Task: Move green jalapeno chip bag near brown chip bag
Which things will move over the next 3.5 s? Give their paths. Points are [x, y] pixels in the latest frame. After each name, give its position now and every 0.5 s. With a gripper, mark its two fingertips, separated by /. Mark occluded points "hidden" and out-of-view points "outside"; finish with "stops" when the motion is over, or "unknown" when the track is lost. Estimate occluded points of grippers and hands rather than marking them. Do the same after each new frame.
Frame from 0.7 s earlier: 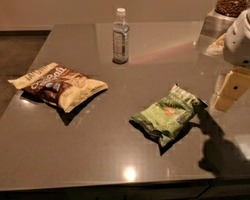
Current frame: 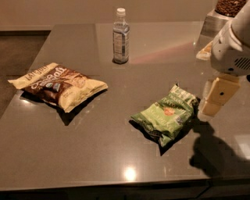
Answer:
green jalapeno chip bag: [169, 114] [169, 114] [168, 114] [166, 114] [157, 101] [144, 81] [128, 67] [123, 72]
robot gripper: [203, 119]/[198, 57] [190, 126]/[184, 69] [181, 122]/[176, 80] [174, 113]/[172, 92] [162, 93]/[161, 82] [148, 70]/[147, 62] [131, 55]/[130, 50] [123, 59]/[121, 53]

